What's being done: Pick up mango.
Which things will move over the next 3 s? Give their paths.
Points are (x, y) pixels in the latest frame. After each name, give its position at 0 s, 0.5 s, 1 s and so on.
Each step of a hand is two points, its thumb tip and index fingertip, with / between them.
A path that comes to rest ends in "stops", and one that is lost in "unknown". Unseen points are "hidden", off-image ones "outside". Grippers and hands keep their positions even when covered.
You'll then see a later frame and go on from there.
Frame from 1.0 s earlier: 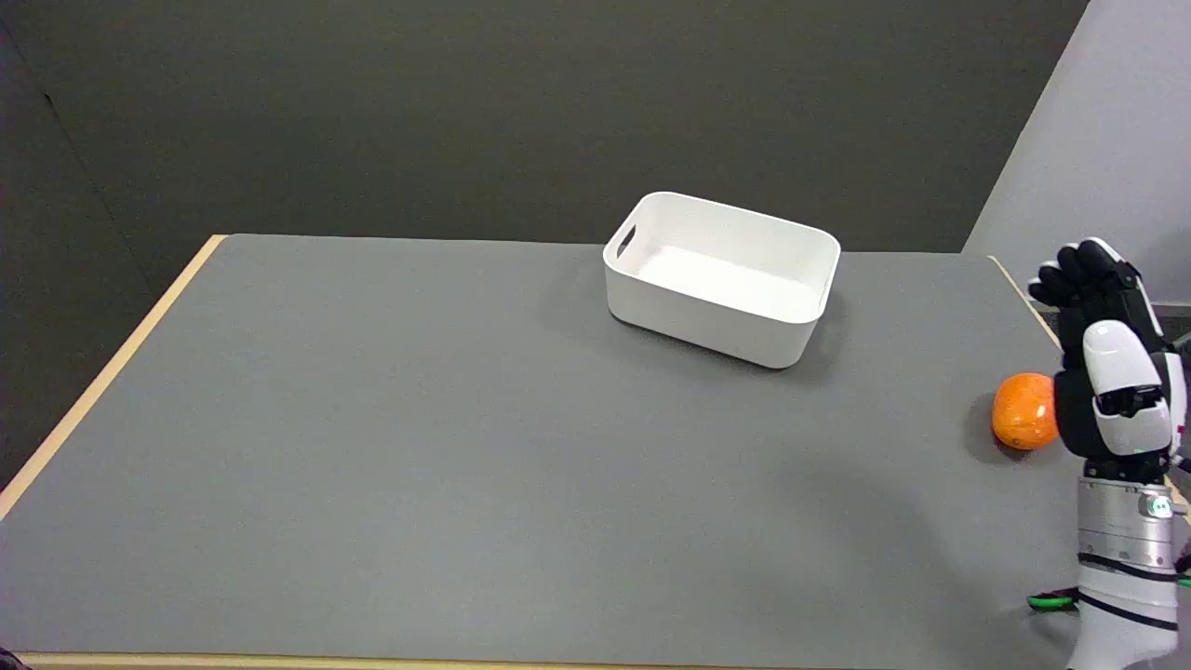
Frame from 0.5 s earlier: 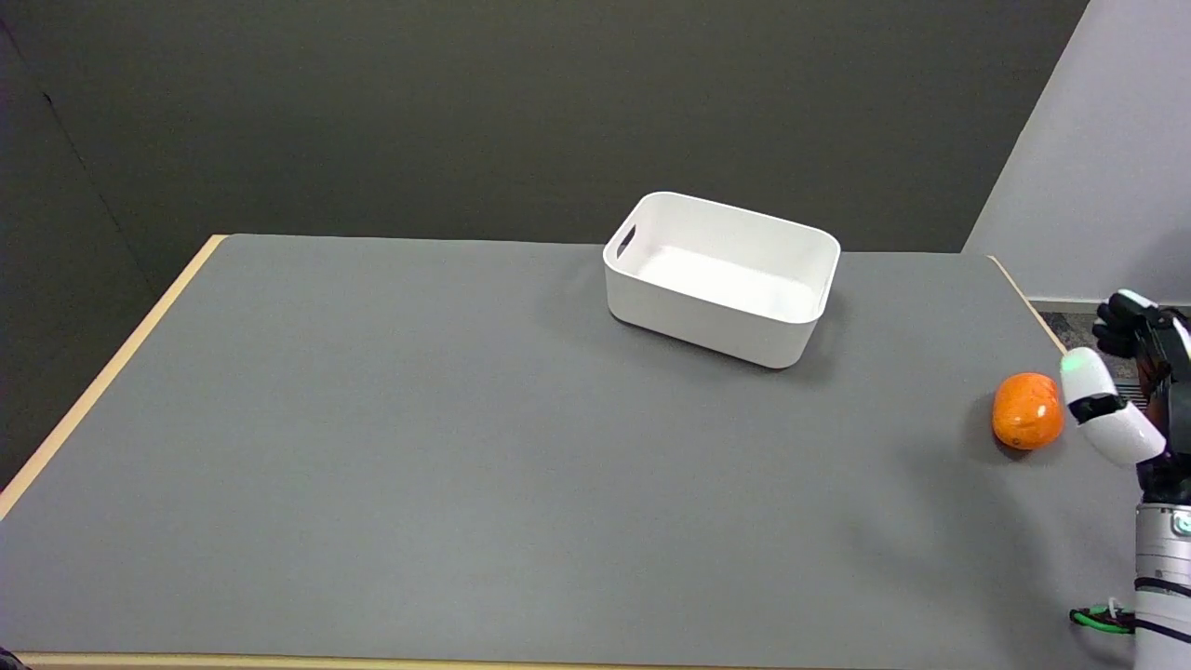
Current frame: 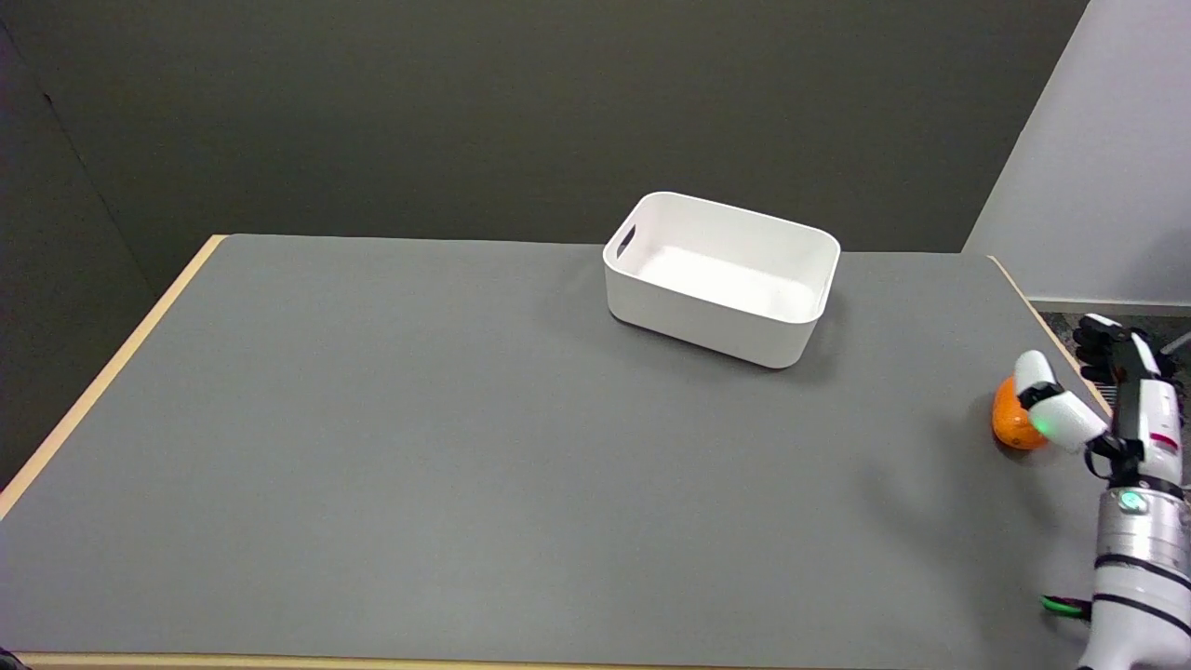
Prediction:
orange mango: (1027, 411) (1027, 411) (1027, 411) (1027, 410) (1026, 408) (1018, 398) (1005, 380)
right robot hand: (1031, 357)/(1083, 324) (1034, 384)/(1096, 364) (1038, 411)/(1108, 403) (1021, 408)/(1093, 400) (1000, 397)/(1070, 387) (980, 394)/(1046, 376) (965, 393)/(1029, 357)

